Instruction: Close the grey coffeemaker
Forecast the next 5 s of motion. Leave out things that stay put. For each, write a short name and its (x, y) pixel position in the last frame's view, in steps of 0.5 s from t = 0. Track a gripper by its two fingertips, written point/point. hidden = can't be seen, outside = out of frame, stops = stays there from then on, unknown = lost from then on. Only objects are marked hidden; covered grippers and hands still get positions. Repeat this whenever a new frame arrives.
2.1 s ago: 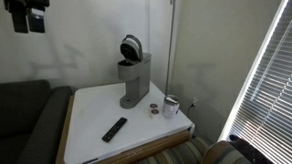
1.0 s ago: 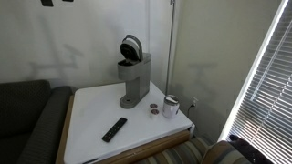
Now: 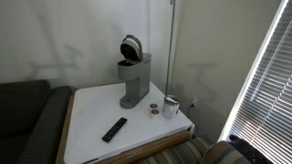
gripper: outside outside outside outside outside/(116, 1) (133, 5)/(115, 6) (134, 15)/(119, 15) (130, 19)/(125, 19) (127, 21)/(127, 21) (128, 26)/(128, 26) (129, 25)/(129, 25)

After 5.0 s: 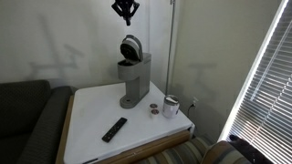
grey coffeemaker lid with handle: (131, 48) (131, 48) (131, 48) (131, 48) (131, 48) (131, 49) (131, 50) (130, 52) (129, 56) (129, 57) (129, 58)
gripper: (129, 25)/(129, 25) (129, 25)/(129, 25) (135, 30)/(135, 30) (134, 32)/(134, 32) (132, 33)/(132, 33) (131, 35)/(131, 35) (129, 36)/(129, 36) (125, 41)/(125, 41) (122, 50)/(122, 50) (122, 47)/(122, 47) (121, 44)/(121, 44)

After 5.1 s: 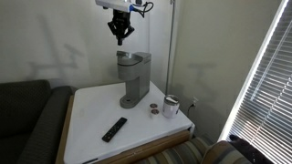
gripper: (120, 45)/(120, 45) (117, 48)/(117, 48) (119, 51)/(118, 51) (119, 52)/(119, 52) (119, 53)/(119, 53) (119, 54)/(119, 54) (117, 61)/(117, 61) (117, 61)/(116, 61) (117, 60)/(117, 60) (118, 55)/(118, 55) (120, 49)/(120, 49)

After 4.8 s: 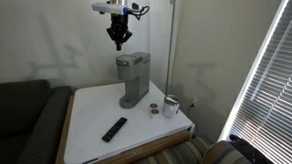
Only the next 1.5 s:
gripper: (119, 50)/(119, 50) (122, 48)/(120, 48) (126, 48)/(117, 46) (129, 47)/(114, 43)

